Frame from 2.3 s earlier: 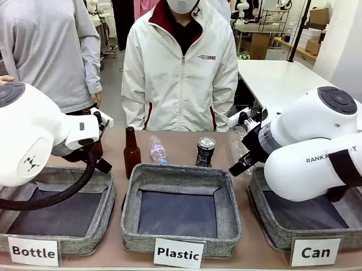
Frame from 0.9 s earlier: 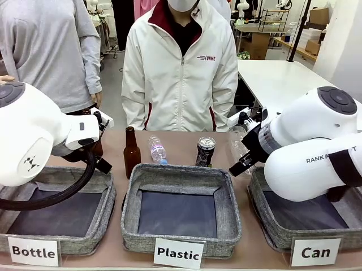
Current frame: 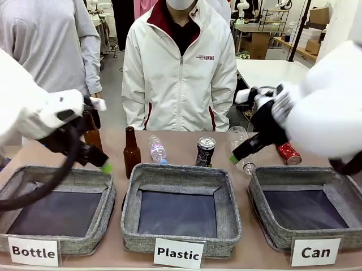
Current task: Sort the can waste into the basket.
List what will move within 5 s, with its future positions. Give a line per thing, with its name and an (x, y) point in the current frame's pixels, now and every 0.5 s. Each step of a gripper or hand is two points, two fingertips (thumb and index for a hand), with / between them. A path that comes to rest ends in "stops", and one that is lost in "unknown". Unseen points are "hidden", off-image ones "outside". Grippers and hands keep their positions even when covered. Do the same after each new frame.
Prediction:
large clear plastic bottle: (242, 150) (242, 150) (242, 150) (242, 150) (242, 150) (242, 151) (239, 144) (235, 135) (191, 180) (178, 209) (178, 210)
hand on the right: outside outside outside (206, 131)/(210, 135) (208, 114)/(209, 121) (225, 130)/(237, 135) (227, 129)/(244, 131) (225, 122)/(244, 121) (200, 148)/(201, 161) (196, 160)/(191, 176) (218, 116)/(222, 119)
robot's left gripper: (111, 172)/(91, 164) (44, 124)/(33, 137) outside outside/(9, 127) stops
robot's right gripper: (253, 151)/(232, 160) (303, 132)/(286, 121) outside outside outside outside (321, 141)/(310, 128) (355, 134)/(346, 121) outside outside outside

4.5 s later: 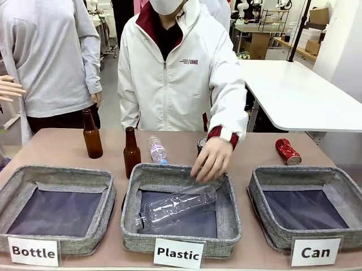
brown glass bottle: (92, 136) (92, 136) (92, 136) (92, 136) (92, 136) (92, 136) (92, 136) (92, 136) (92, 136) (80, 126) (61, 142)
hand on the left: outside outside outside outside outside outside outside outside (91, 123)/(94, 127) (81, 112)/(84, 117) (71, 126)/(70, 128)
hand on the right: (196, 160)/(191, 176) (218, 116)/(222, 119) outside outside outside outside outside outside outside outside outside
robot's left gripper: outside/(7, 127) outside/(8, 128) outside/(8, 128) outside/(8, 128) outside/(8, 128) outside/(8, 128) outside/(8, 128) outside/(8, 128) outside/(8, 128) outside/(6, 128) outside
robot's right gripper: outside outside (322, 126)/(307, 120) (269, 137)/(258, 137) (267, 142)/(257, 143) (254, 150)/(256, 159) (244, 155)/(250, 168) (225, 144)/(227, 157) (212, 149)/(214, 163) (204, 148)/(204, 162) (198, 150)/(198, 155)

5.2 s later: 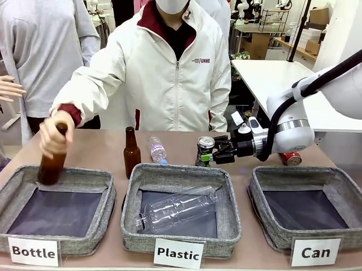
brown glass bottle: (54, 156) (58, 194) (62, 200) (58, 209) (53, 220) (49, 226) stops
small plastic bottle with blue cap: (158, 151) (158, 151) (158, 151) (158, 151) (158, 151) (158, 151) (158, 151) (158, 151) (158, 151) (167, 148) (172, 150)
black Pepsi can: (204, 153) (203, 152) (207, 147) (235, 135) (295, 157) (326, 177) (313, 197) (300, 216) (299, 221) stops
hand on the left: (69, 142)/(64, 141) (91, 187)/(86, 190) (103, 174)/(99, 184) (125, 116)/(122, 120) outside outside outside outside outside outside outside
hand on the right: outside outside outside outside outside outside outside (187, 120)/(184, 131) (155, 131)/(155, 139) (159, 132)/(160, 138) (172, 135)/(174, 137)
robot's left gripper: outside outside outside outside (12, 104)/(21, 138) (9, 103)/(18, 137) stops
robot's right gripper: (200, 148)/(201, 158) (199, 150)/(199, 155) (199, 148)/(199, 152) (224, 127)/(227, 133) (285, 150)/(293, 158) (324, 170)/(334, 180) (323, 167)/(337, 183) (321, 166)/(337, 185) (314, 150)/(327, 170) (331, 131)/(345, 133) (331, 135)/(340, 118)

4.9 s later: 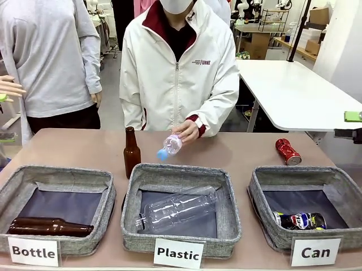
brown glass bottle: (132, 155) (132, 155) (132, 155) (132, 155) (132, 155) (132, 155) (132, 155) (132, 155) (132, 155) (132, 155) (126, 143)
small plastic bottle with blue cap: (173, 144) (169, 176) (171, 187) (169, 192) stops
hand on the left: outside outside outside outside outside outside outside (143, 135)/(137, 140) (143, 145)/(132, 151) (143, 155)/(127, 162) (138, 145)/(121, 152)
hand on the right: (172, 130)/(174, 132) (173, 155)/(174, 160) (187, 131)/(188, 136) (195, 124)/(197, 129) outside outside outside outside outside outside outside
robot's right gripper: (334, 133)/(344, 117) (331, 136)/(339, 119) (332, 136)/(341, 118) (332, 136)/(341, 118) (330, 137)/(333, 120) (328, 131)/(303, 123) (352, 143)/(318, 142) (353, 142)/(319, 142) (330, 136)/(301, 138) (312, 139)/(287, 141) (307, 146)/(284, 148)

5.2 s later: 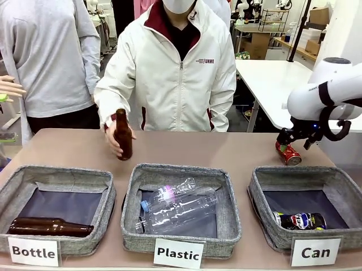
brown glass bottle: (123, 137) (84, 145) (60, 190) (64, 198) (62, 200) (58, 205) (56, 207) stops
dented red can: (288, 152) (288, 152) (289, 152) (291, 152) (294, 151) (306, 135) (317, 132) (320, 144) (322, 156) (307, 177) (288, 200)
hand on the left: (136, 139)/(119, 146) (88, 136)/(78, 152) (68, 176)/(56, 195) (80, 163)/(68, 174) (116, 132)/(114, 136) outside outside outside outside outside outside
robot's left gripper: (9, 102)/(19, 137) outside outside outside outside outside outside/(1, 148) (16, 135)/(26, 166) stops
robot's right gripper: (305, 149)/(282, 151) (301, 152)/(279, 153) (291, 156)/(282, 156) (287, 156)/(285, 156) (289, 156)/(283, 156) (295, 144)/(295, 144) (314, 133)/(314, 133) (310, 163)/(310, 163) (307, 170)/(308, 171) (305, 167)/(310, 176) (305, 162)/(315, 181)

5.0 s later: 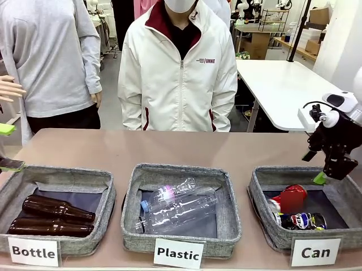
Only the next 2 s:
robot's right gripper: (305, 162)/(315, 181) (313, 162)/(316, 171) (313, 147)/(304, 131) (298, 124)/(298, 95) (295, 131)/(291, 103)

